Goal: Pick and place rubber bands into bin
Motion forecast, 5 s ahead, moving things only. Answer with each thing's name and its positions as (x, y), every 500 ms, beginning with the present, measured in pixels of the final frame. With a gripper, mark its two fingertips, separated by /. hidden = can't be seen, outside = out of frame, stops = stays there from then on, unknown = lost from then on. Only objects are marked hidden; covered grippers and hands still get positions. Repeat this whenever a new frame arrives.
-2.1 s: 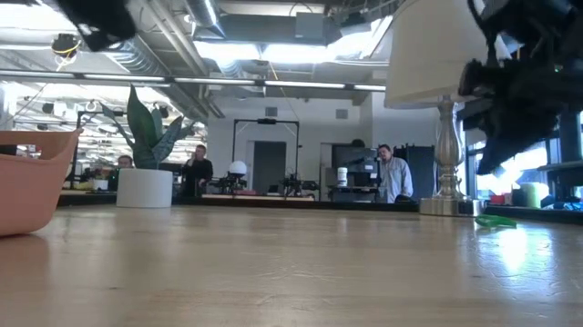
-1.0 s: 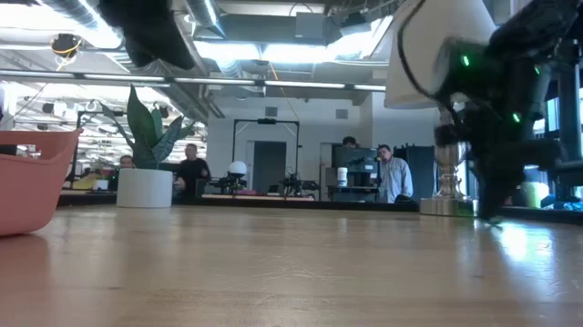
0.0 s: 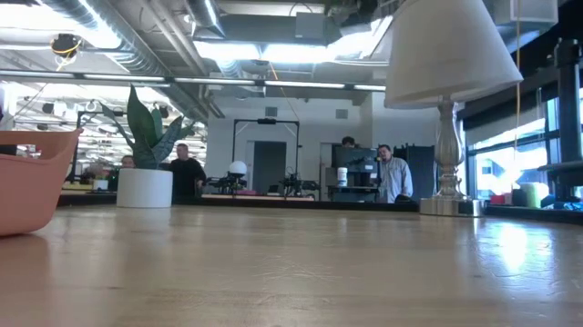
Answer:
robot's left gripper: outside outside outside outside outside outside outside outside outside outside (13, 68)/(5, 49)
robot's right gripper: outside outside outside outside outside outside/(315, 13) (364, 48)/(361, 58) (360, 66)/(358, 74) (352, 59)/(352, 69) stops

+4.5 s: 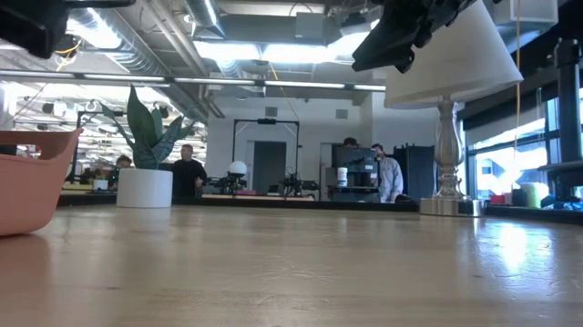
green rubber band: hidden hidden hidden hidden hidden hidden hidden hidden (363, 11) hidden (263, 8)
robot's left gripper: outside (13, 68)/(5, 49) (103, 61)/(103, 61) (149, 65)/(149, 65) (173, 54)/(172, 54) (179, 48)/(179, 47) (189, 52)/(189, 51) (218, 36)/(217, 34) outside outside (281, 12)/outside
robot's right gripper: (352, 59)/(352, 69) (352, 59)/(354, 70) (397, 64)/(397, 65) (581, 78)/(581, 78) outside outside outside (530, 104)/(530, 105) outside outside outside

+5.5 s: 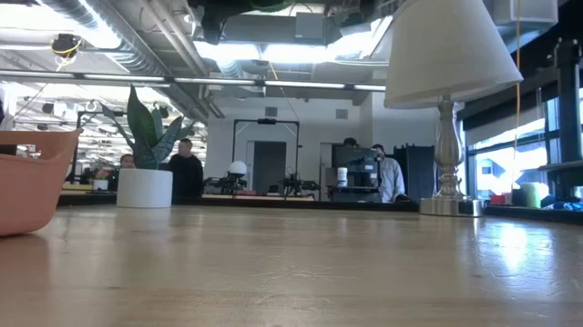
green rubber band: (269, 6) (167, 16) (41, 35) hidden hidden hidden hidden hidden hidden hidden hidden
robot's left gripper: outside (253, 7)/(253, 6) (79, 26)/(79, 26) outside outside (52, 89)/(44, 85) (182, 52)/(182, 52) (156, 57)/(156, 57) (147, 61)/(147, 61) (151, 70)/(150, 70) (147, 70)/(147, 70)
robot's right gripper: outside outside (312, 18)/(317, 30) (310, 27)/(316, 38) (314, 35)/(320, 46) (315, 37)/(320, 47) (317, 42)/(318, 43) (317, 44)/(317, 45) (315, 52)/(316, 53) (309, 65)/(310, 66) (310, 65)/(310, 65)

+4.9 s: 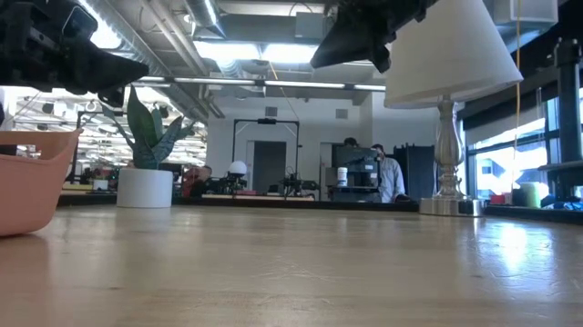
robot's right gripper: (309, 64)/(310, 65) (325, 77)/(325, 77) (410, 63)/(410, 63) (459, 46)/(459, 46) (471, 41)/(471, 41) (468, 51)/(468, 51) (464, 82)/(462, 84) stops

